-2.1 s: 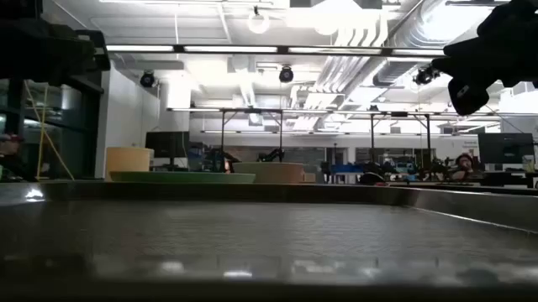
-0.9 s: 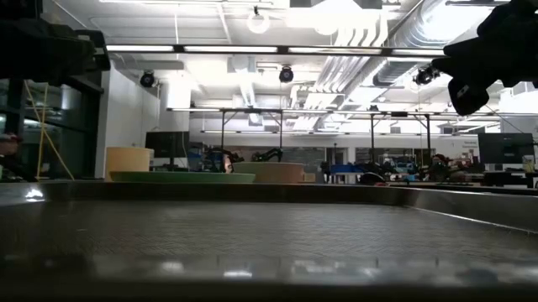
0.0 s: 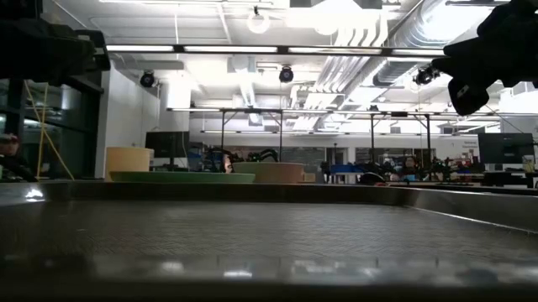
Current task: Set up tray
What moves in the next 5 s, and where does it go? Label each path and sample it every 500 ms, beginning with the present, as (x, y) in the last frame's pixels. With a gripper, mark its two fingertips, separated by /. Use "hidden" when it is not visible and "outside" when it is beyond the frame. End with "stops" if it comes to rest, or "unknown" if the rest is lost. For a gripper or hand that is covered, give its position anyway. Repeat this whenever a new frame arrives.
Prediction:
robot's left gripper: (94, 54)/(83, 55) (94, 54)/(83, 55) (94, 54)/(83, 55) (96, 55)/(86, 56) (100, 56)/(90, 57) (126, 20)/(121, 19) outside outside (135, 14)/(134, 14) (126, 31)/(125, 32) (137, 65)/(137, 66)
robot's right gripper: (444, 54)/(437, 63) (444, 54)/(437, 62) (444, 54)/(437, 62) (443, 44)/(436, 53) (436, 36)/(431, 44) (430, 42)/(425, 51) (426, 44)/(423, 52) (426, 37)/(423, 46) stops

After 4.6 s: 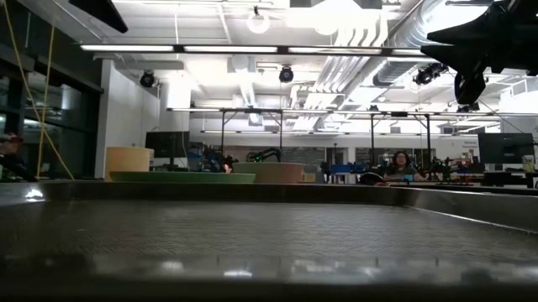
robot's left gripper: (129, 35)/(127, 35) (137, 71)/(137, 72) (135, 85)/(134, 87) (133, 99)/(132, 99) (142, 116)/(141, 116) (134, 124)/(132, 123) (135, 124)/(133, 123) (138, 124)/(135, 123) (142, 123)/(139, 123) (130, 125)/(128, 124) (123, 139)/(121, 139)

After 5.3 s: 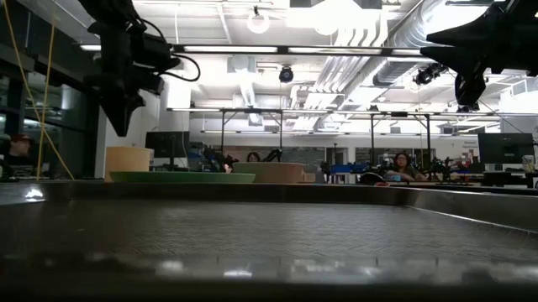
peach plastic mug: (128, 169) (128, 169) (128, 169) (128, 169) (128, 169) (128, 169) (128, 169) (125, 168) (122, 168) (116, 147) (104, 111)
robot's left gripper: (126, 138)/(123, 138) (124, 139)/(119, 139) (127, 139)/(120, 139) (120, 149)/(112, 149) (127, 149)/(120, 150) (129, 153)/(122, 154) (128, 153)/(125, 153) (126, 153)/(126, 153) (121, 152)/(121, 152) (113, 128)/(113, 128) (101, 88)/(101, 88)

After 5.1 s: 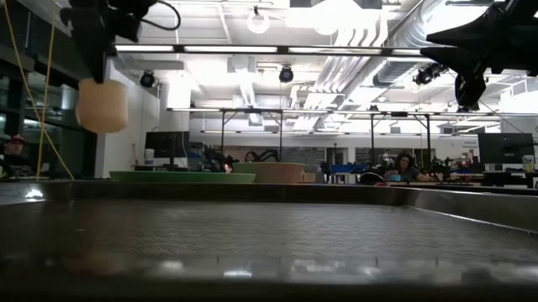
peach plastic mug: (103, 107) (102, 101) (107, 97) (107, 91) (112, 89) (117, 87) (120, 102) (114, 108) (104, 109) (92, 125) (91, 137)
robot's left gripper: (100, 85)/(100, 85) (99, 82)/(99, 82) (105, 74)/(105, 74) (106, 67)/(106, 67) (115, 67)/(115, 67) (116, 58)/(116, 58) (121, 69)/(121, 69) (111, 69)/(111, 69) (108, 72)/(108, 72) (94, 94)/(94, 94) (90, 108)/(90, 108)

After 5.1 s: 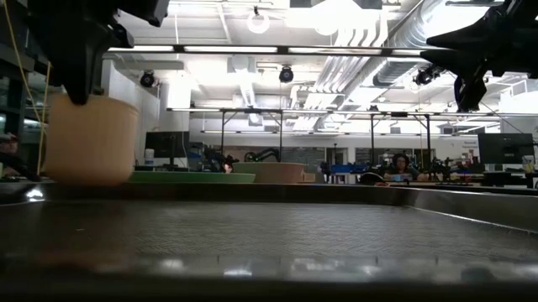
peach plastic mug: (91, 140) (90, 152) (95, 156) (93, 159) (88, 159) (82, 156) stops
robot's left gripper: (92, 109)/(92, 109) (90, 122)/(90, 122) (96, 125)/(96, 125) (86, 133)/(86, 133) (78, 134)/(75, 134) (79, 120)/(74, 120) (81, 121)/(76, 120) (86, 121)/(81, 121) stops

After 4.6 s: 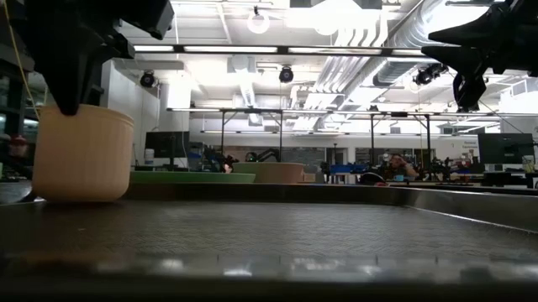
robot's left gripper: (85, 121)/(80, 120) (85, 120)/(80, 120) (85, 120)/(80, 120) (85, 120)/(79, 120) (87, 121)/(74, 119) (100, 88)/(83, 81) (124, 32)/(113, 23) (133, 28)/(123, 20) (132, 28)/(117, 20) (136, 30)/(122, 22) (171, 58)/(170, 56)

